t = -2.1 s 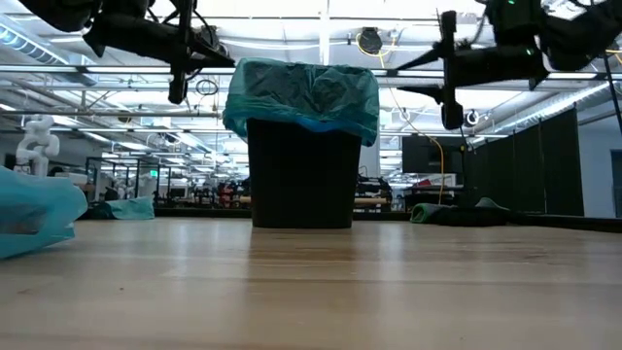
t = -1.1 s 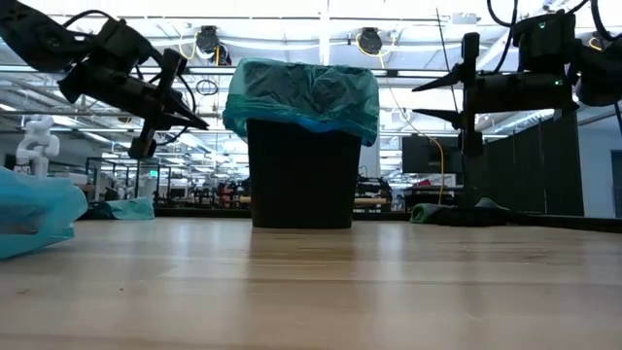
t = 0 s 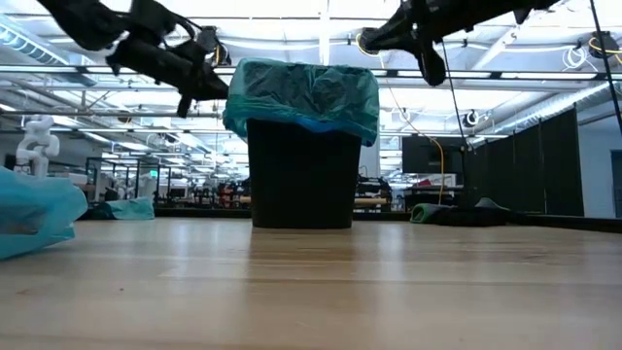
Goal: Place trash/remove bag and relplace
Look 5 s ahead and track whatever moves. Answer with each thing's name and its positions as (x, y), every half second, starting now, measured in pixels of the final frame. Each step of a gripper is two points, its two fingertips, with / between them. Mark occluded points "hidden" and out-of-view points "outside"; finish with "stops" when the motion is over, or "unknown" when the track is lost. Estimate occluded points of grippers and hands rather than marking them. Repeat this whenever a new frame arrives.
black trash bin: (303, 146) (303, 146) (303, 146) (307, 144) (321, 143) (345, 141) stops
filled teal trash bag: (301, 121) (301, 121) (301, 121) (307, 117) (325, 115) (343, 115) stops
robot's left gripper: (237, 92)/(237, 92) (260, 113)/(260, 113) (270, 118)/(270, 118) (273, 107)/(273, 107) (273, 99)/(273, 99) (278, 83)/(278, 83) (255, 77)/(255, 77) (230, 80)/(230, 80) (241, 83)/(241, 83) (239, 116)/(243, 103) (249, 116)/(254, 92)
robot's right gripper: (364, 45)/(365, 47) (356, 47)/(356, 47) (345, 76)/(345, 76) (347, 88)/(347, 88) (379, 95)/(379, 95) (387, 99)/(387, 99) (408, 51)/(411, 58) (429, 73)/(433, 93) (443, 94)/(443, 114) stops

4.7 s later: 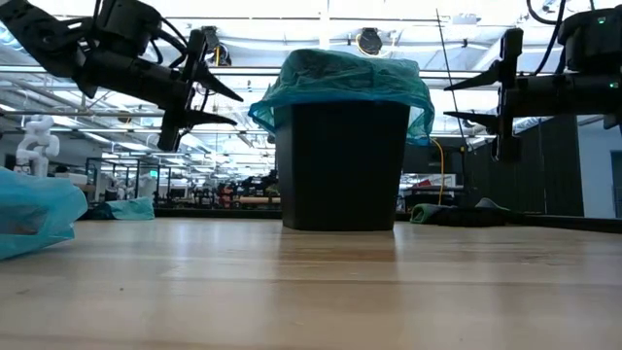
filled teal trash bag: (343, 115) (344, 115) (344, 115) (344, 114) (344, 114) (344, 114) (344, 112) (342, 101) (338, 84) (334, 65) (326, 42)
robot's left gripper: (239, 118)/(244, 97) (255, 122)/(260, 98) (263, 95)/(263, 94) (263, 84)/(263, 84) (263, 87)/(263, 87) (263, 86)/(263, 86) (263, 86)/(263, 86) (269, 34)/(269, 34) outside outside outside
robot's right gripper: (443, 91)/(443, 112) (443, 92)/(443, 112) (443, 95)/(443, 115) (444, 120)/(447, 139) (437, 116)/(440, 134) (426, 128)/(430, 146) (422, 137)/(423, 139) (423, 86)/(423, 86) outside outside outside

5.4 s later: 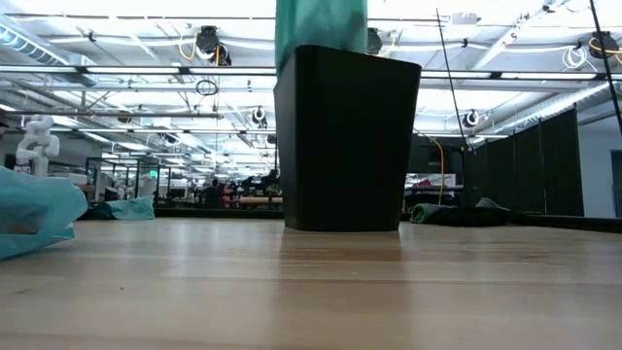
filled teal trash bag: (321, 25) (297, 12) (221, 13) (234, 57) (224, 94) (215, 119) (214, 120) (211, 121) (214, 121) (217, 122) (213, 126)
robot's right gripper: outside outside outside outside outside outside outside outside outside outside (309, 35)/(316, 53)

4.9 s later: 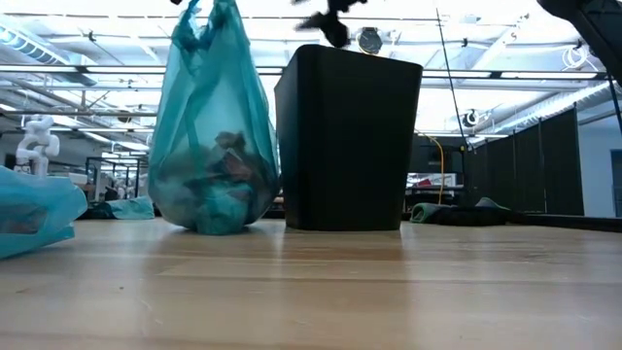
black trash bin: (347, 139) (347, 139) (352, 139) (391, 142) (430, 148) stops
filled teal trash bag: (214, 126) (207, 125) (199, 124) (181, 121) (179, 121) (180, 113) (199, 87) (248, 109) (252, 135) (253, 155) (245, 151)
robot's left gripper: outside outside outside outside outside outside outside outside (181, 43)/(181, 43) (151, 60)/(151, 60) (152, 50)/(152, 50)
robot's right gripper: (290, 6)/(295, 28) (355, 65)/(365, 77) (366, 98)/(378, 107) (392, 139)/(393, 139) (448, 133)/(448, 133) (415, 109)/(428, 118) (388, 10)/(395, 25) (365, 13)/(369, 22) (312, 33)/(313, 34) (275, 69)/(275, 69) (270, 120)/(270, 120)

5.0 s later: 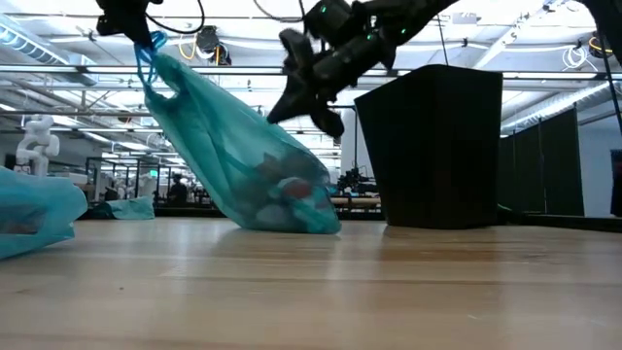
black trash bin: (432, 148) (433, 148) (433, 148) (433, 147) (431, 146) (428, 146) (423, 147) (422, 150) (415, 157) (410, 162) (416, 164)
filled teal trash bag: (245, 151) (247, 139) (245, 134) (240, 137) (234, 141) (233, 142) (238, 138) (236, 130) (223, 122) (213, 122) (196, 126)
robot's left gripper: (152, 50)/(152, 50) outside outside outside outside (208, 3)/(208, 3) outside outside outside outside outside
robot's right gripper: (270, 120)/(270, 120) (267, 153)/(267, 153) (271, 170)/(271, 170) (260, 137)/(260, 137) (262, 101)/(262, 101) (243, 161)/(243, 161) (246, 176)/(246, 176) (248, 181)/(248, 181) (237, 95)/(237, 95) (256, 71)/(256, 71) (268, 95)/(268, 95)

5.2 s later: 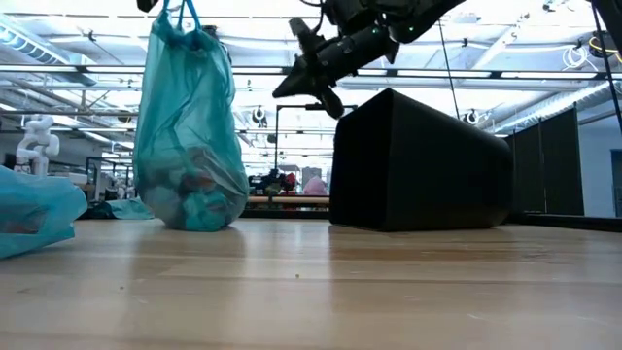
black trash bin: (419, 164) (419, 164) (431, 160) (463, 153) (499, 150) (535, 147) (542, 146) stops
filled teal trash bag: (190, 128) (190, 129) (190, 130) (190, 131) (190, 132) (190, 133) (163, 139) (155, 149) (153, 172) (150, 179) (148, 181)
robot's left gripper: outside outside outside outside outside outside outside (165, 47)/(165, 47) (191, 137)/(191, 137) (150, 197)/(150, 197) (165, 161)/(165, 161)
robot's right gripper: (273, 93)/(273, 93) (312, 128)/(312, 128) (337, 149)/(337, 149) (373, 160)/(373, 160) (439, 159)/(439, 159) (346, 77)/(346, 77) (342, 64)/(342, 64) stops

